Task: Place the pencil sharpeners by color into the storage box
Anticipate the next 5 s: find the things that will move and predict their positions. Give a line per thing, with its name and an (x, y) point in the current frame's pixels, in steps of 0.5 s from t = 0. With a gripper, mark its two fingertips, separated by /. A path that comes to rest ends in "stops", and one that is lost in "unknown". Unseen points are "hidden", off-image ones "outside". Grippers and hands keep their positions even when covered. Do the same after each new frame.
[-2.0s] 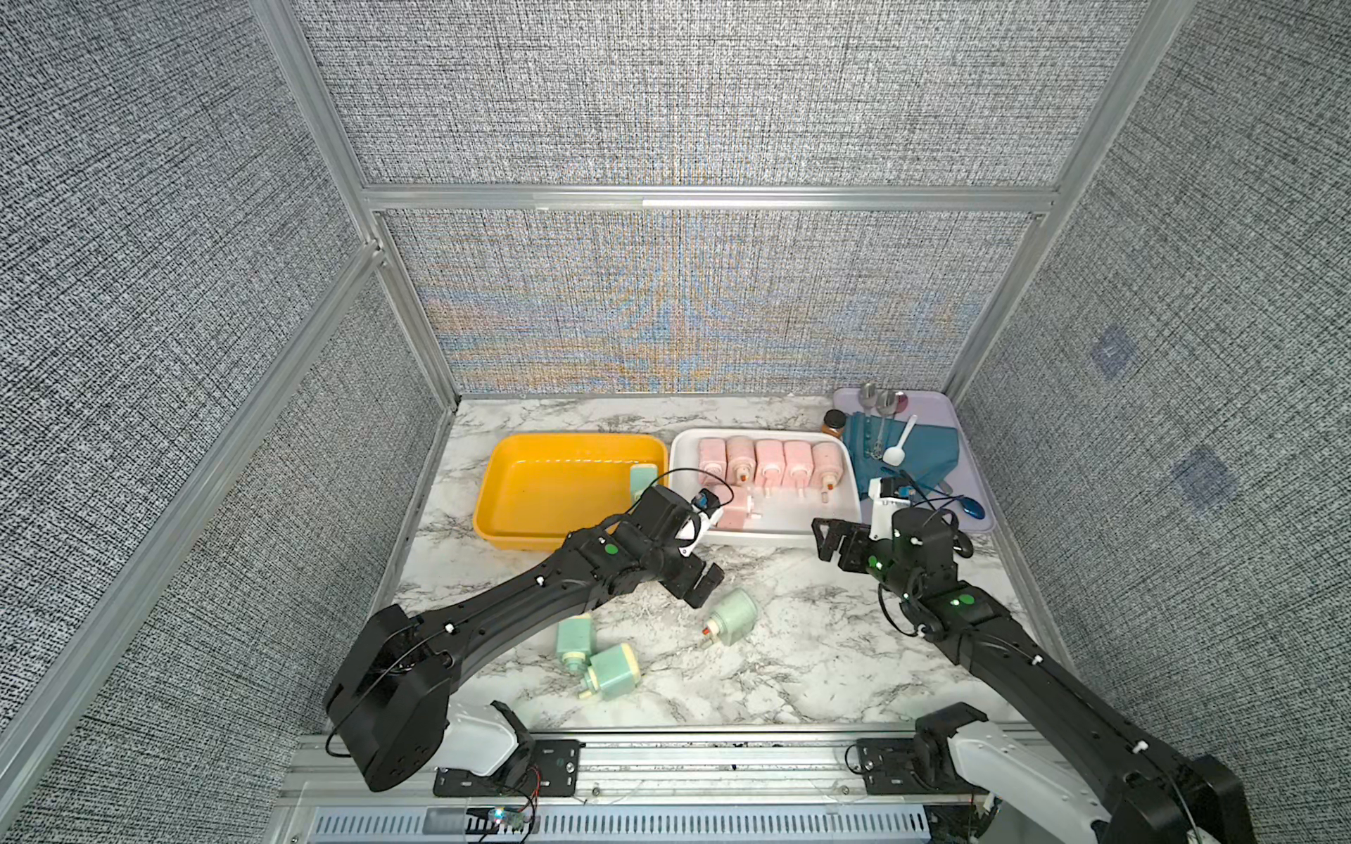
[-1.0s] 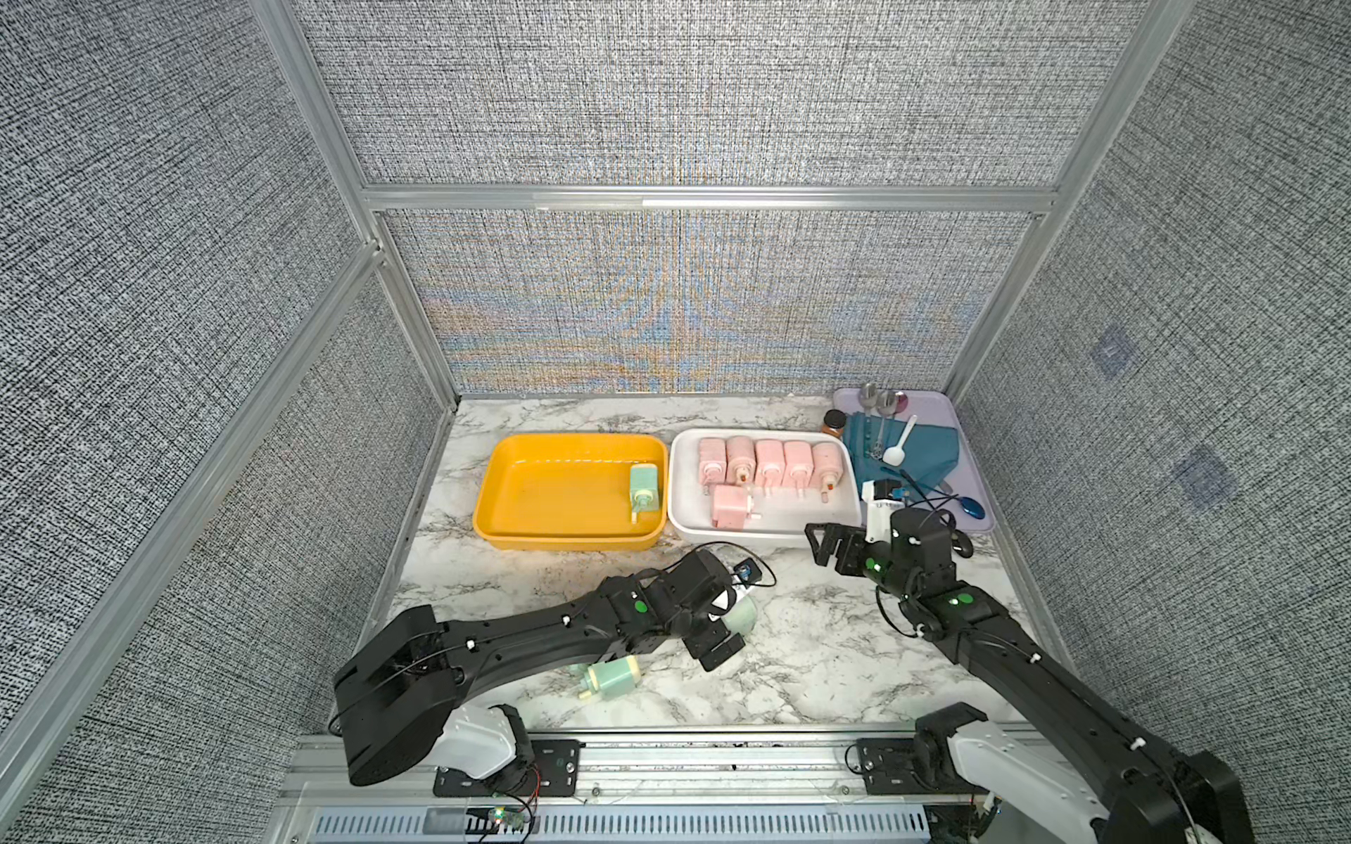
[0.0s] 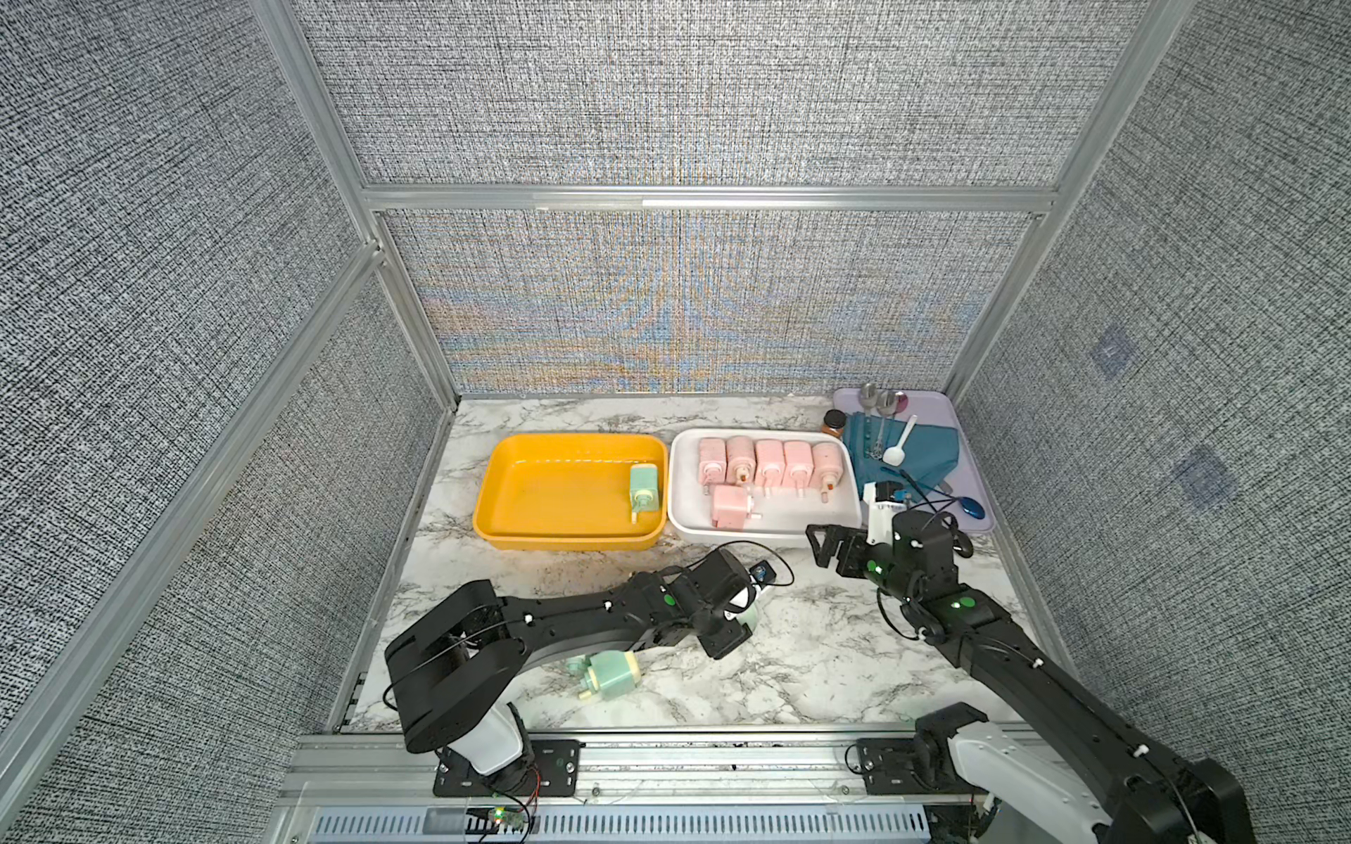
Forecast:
rounded green pencil sharpener: (730, 616) (736, 612) hidden hidden hidden (614, 508) (605, 496) (606, 492) (611, 492) stops
robot's left gripper: (725, 602)/(745, 635) (722, 602)/(741, 631) (712, 582)/(736, 606) (677, 537)/(708, 552) (622, 515)/(657, 520) (589, 490)/(622, 489) (580, 485)/(611, 482) (588, 477)/(616, 473) (595, 483)/(622, 480) stops
robot's right gripper: (808, 529)/(852, 535) (808, 528)/(853, 534) (807, 517)/(847, 527) (804, 498)/(835, 498) (779, 509)/(810, 488) (766, 499)/(806, 480) (776, 497)/(819, 483) (786, 500)/(831, 489) stops

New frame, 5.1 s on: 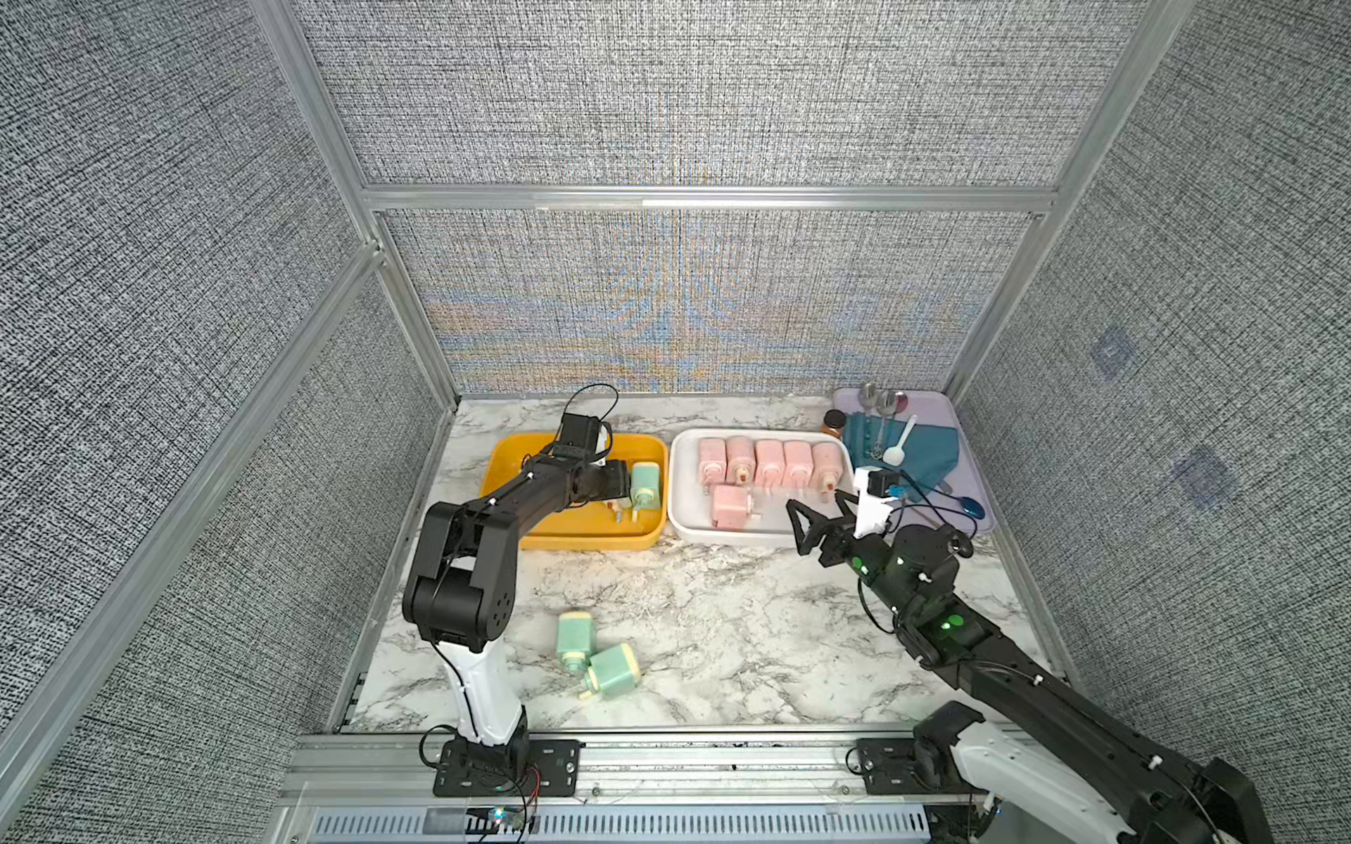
robot's left gripper: (601, 486)/(630, 482) (600, 485)/(632, 481) (590, 488)/(633, 474) (604, 483)/(644, 467) (585, 480)/(630, 467) (575, 513)/(631, 511) (586, 578)/(645, 589) (578, 659)/(638, 661) (580, 677)/(640, 680) (583, 674)/(643, 679) (591, 682)/(650, 689)
robot's right gripper: (789, 502)/(835, 494) (789, 503)/(834, 495) (788, 504)/(834, 496) (788, 504)/(834, 496) (774, 514)/(818, 500) (750, 533)/(789, 503) stops

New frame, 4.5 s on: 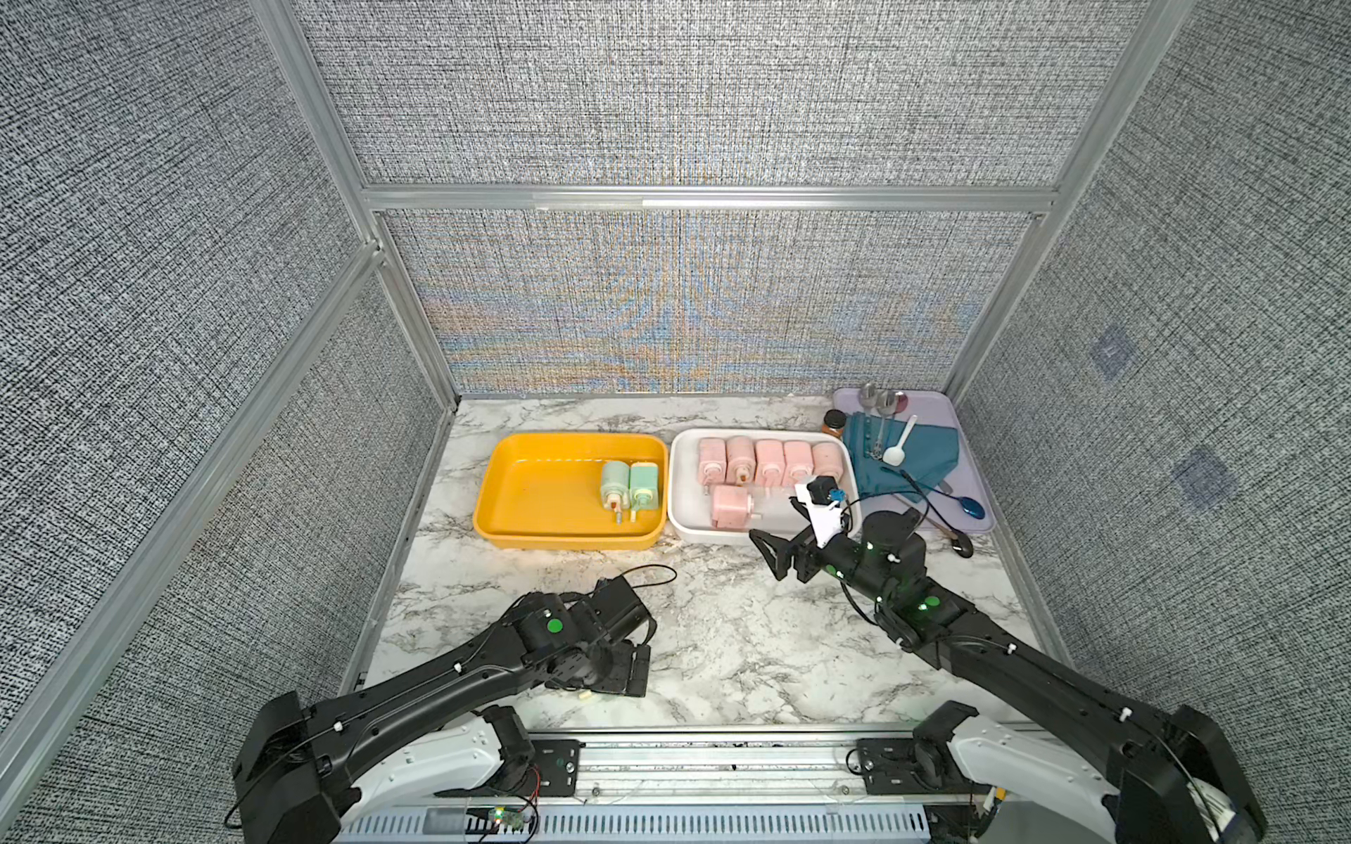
robot's left gripper: (583, 674)/(643, 679) (590, 682)/(650, 689) (607, 677)/(667, 686) (595, 662)/(652, 686) (601, 665)/(645, 689) (609, 666)/(641, 685) (613, 660)/(643, 677) (624, 592)/(659, 600) (598, 530)/(633, 529) (552, 495)/(585, 493) (548, 485)/(578, 483)
robot's right gripper: (750, 533)/(790, 502) (751, 532)/(791, 501) (751, 533)/(791, 501) (756, 534)/(797, 503) (759, 532)/(801, 502) (759, 531)/(801, 501) (760, 530)/(802, 500) (764, 508)/(808, 491) (778, 482)/(826, 479) (794, 483)/(843, 485) (807, 491)/(857, 494)

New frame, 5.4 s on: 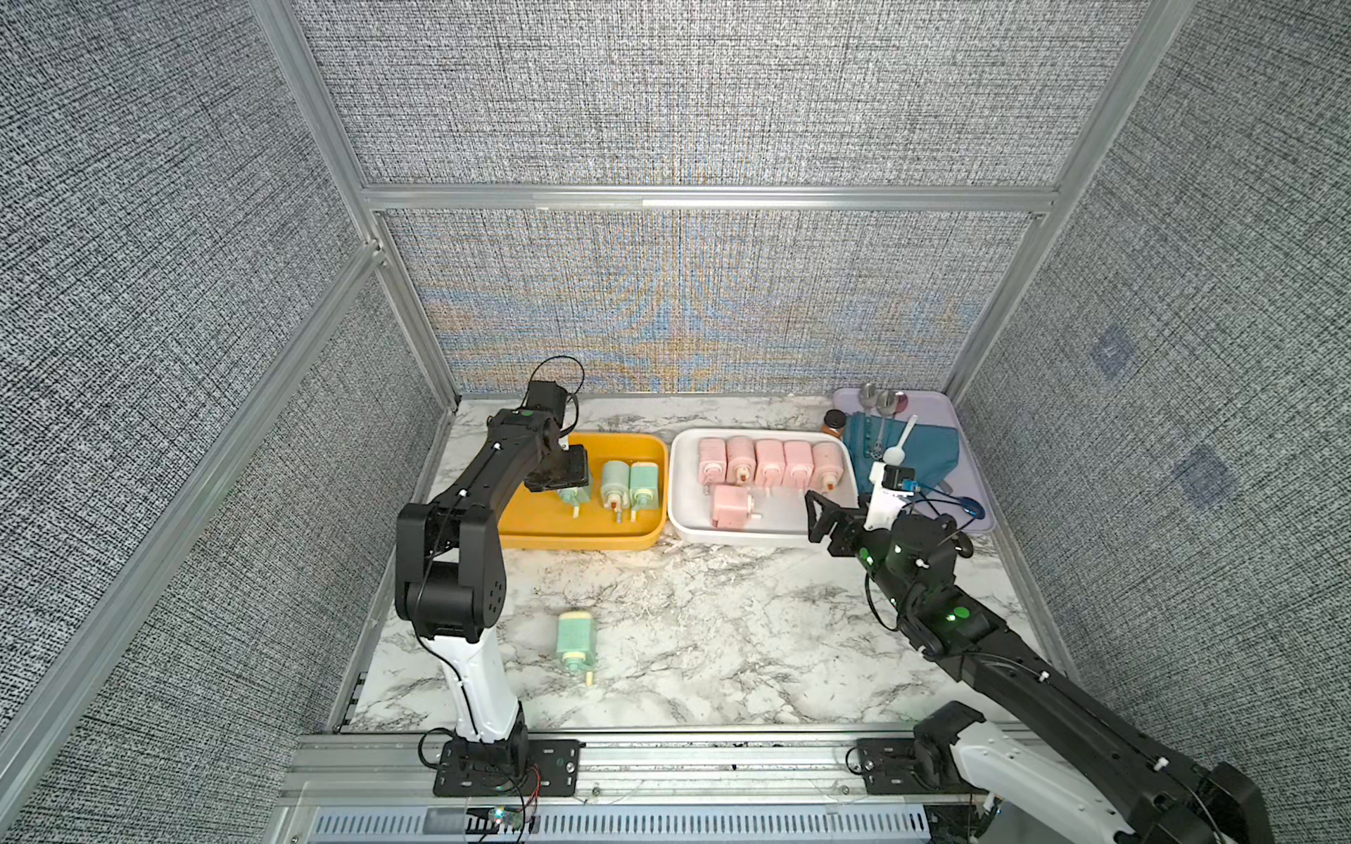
robot's left gripper: (555, 484)/(583, 480) (564, 486)/(592, 482) (570, 487)/(596, 482) (568, 489)/(600, 482) (564, 485)/(604, 477) (575, 473)/(619, 461) (573, 473)/(617, 463) (549, 470)/(599, 460) (545, 489)/(599, 475) (539, 527)/(598, 514) (553, 573)/(613, 570)
robot's right gripper: (808, 493)/(858, 497) (808, 494)/(857, 498) (807, 496)/(857, 499) (806, 496)/(856, 499) (807, 496)/(857, 499) (808, 496)/(857, 499) (808, 496)/(857, 500) (794, 515)/(842, 511) (780, 521)/(822, 513) (791, 509)/(835, 507) (793, 505)/(838, 504)

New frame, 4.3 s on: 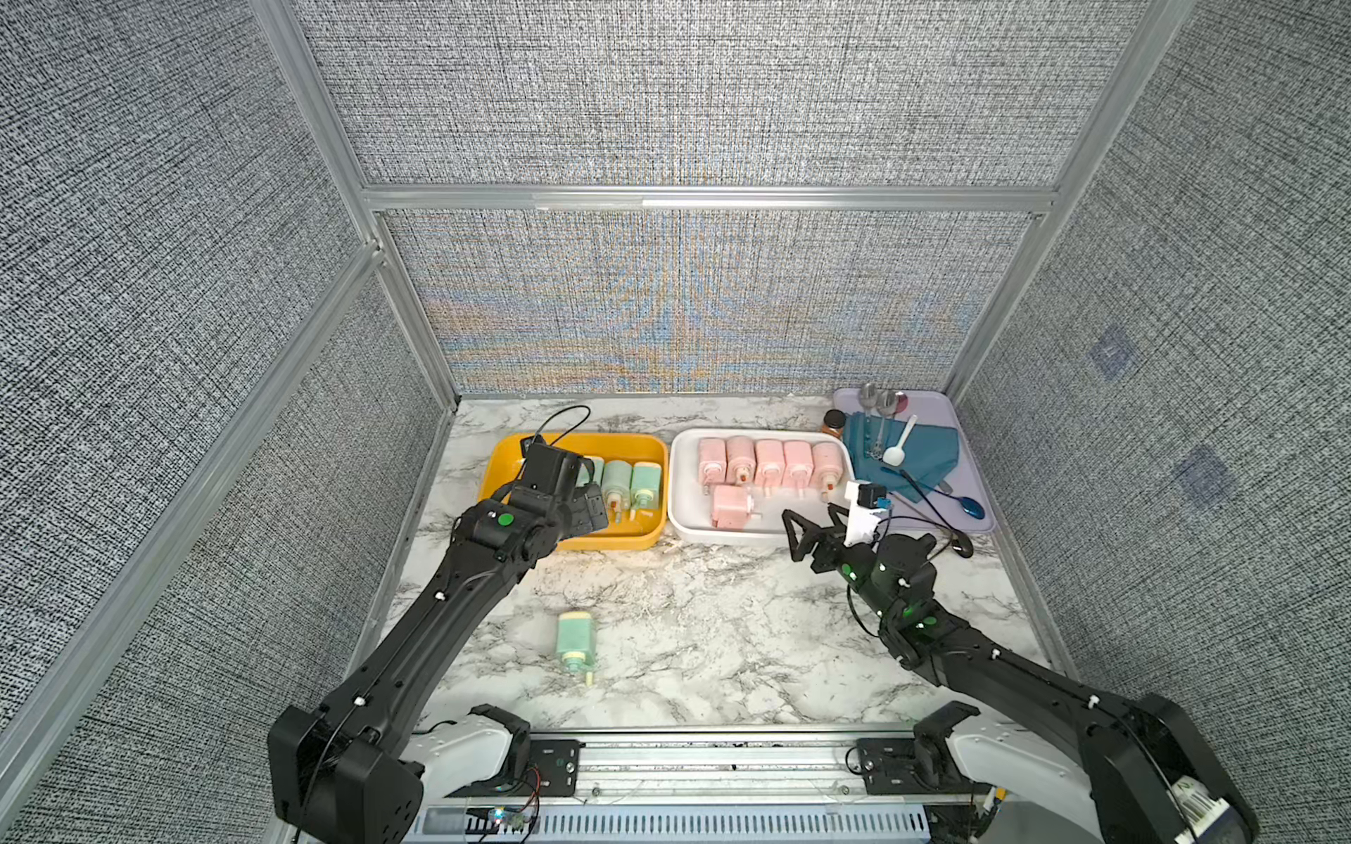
boxy green pencil sharpener: (574, 641) (574, 641) (574, 641) (575, 642) (577, 645) (580, 646) (591, 621) (604, 587) hidden (566, 502) (556, 489)
robot's left gripper: (535, 518)/(593, 502) (548, 553)/(608, 547) (549, 608)/(611, 605) (549, 634)/(607, 628) (557, 638)/(603, 636) (562, 636)/(596, 635) (573, 612)/(607, 609) (583, 545)/(618, 537) (561, 514)/(595, 509) (540, 489)/(574, 485) (517, 468)/(549, 465)
robot's right gripper: (785, 512)/(828, 507) (793, 508)/(838, 505) (793, 499)/(837, 499) (795, 498)/(839, 499) (797, 498)/(841, 499) (796, 497)/(840, 499) (797, 497)/(842, 501) (806, 486)/(851, 494) (821, 474)/(866, 487) (831, 479)/(875, 495) (821, 485)/(865, 494)

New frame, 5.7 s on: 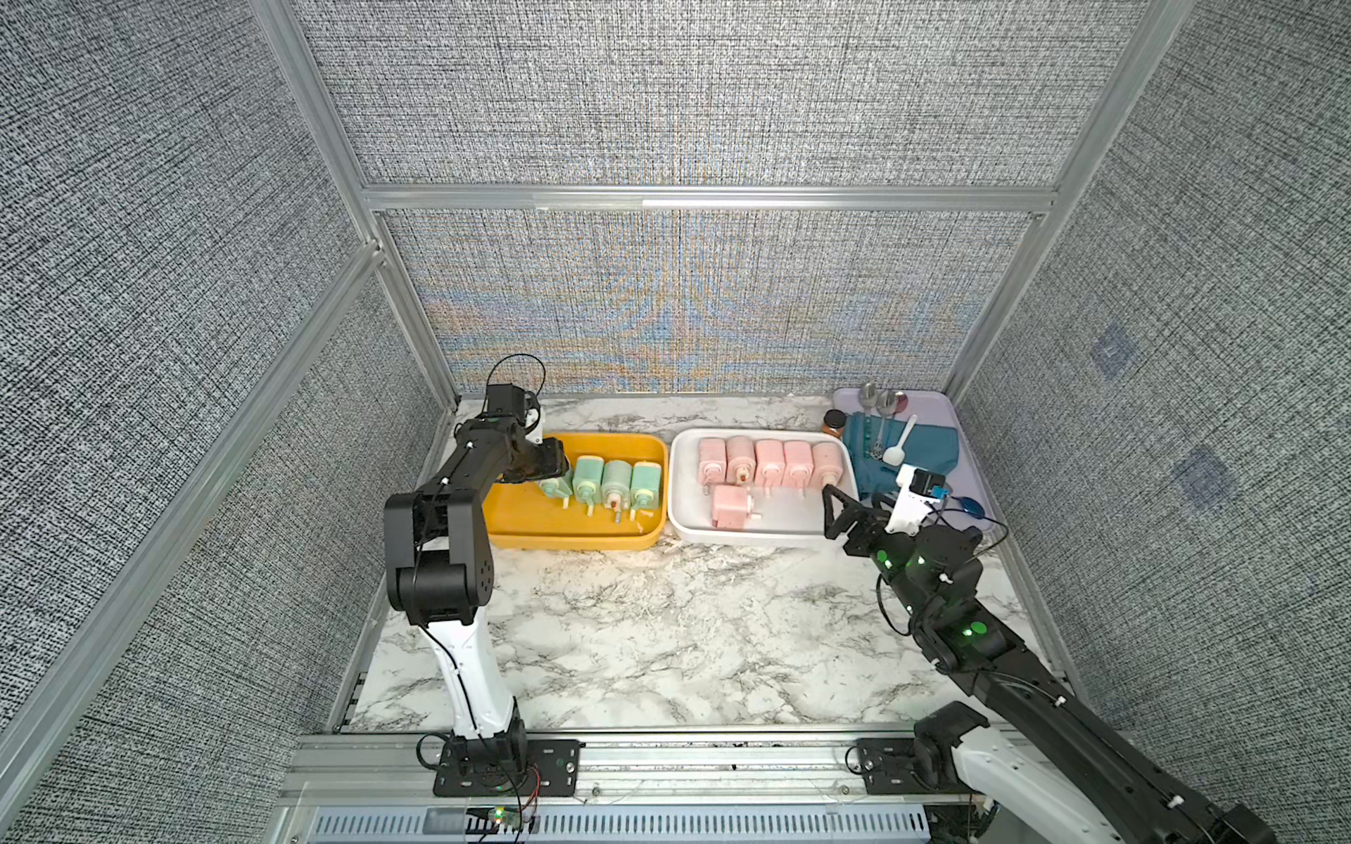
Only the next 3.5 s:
robot's left gripper: (540, 471)/(567, 467) (545, 479)/(571, 474) (546, 479)/(577, 474) (541, 480)/(576, 473) (534, 470)/(577, 459) (507, 511)/(558, 501) (502, 526)/(554, 522) (507, 505)/(558, 504)
robot's right gripper: (826, 487)/(873, 495) (825, 489)/(872, 497) (825, 489)/(872, 497) (825, 490)/(872, 497) (827, 500)/(878, 509) (882, 507)/(939, 520) (873, 520)/(927, 525) (863, 515)/(916, 514)

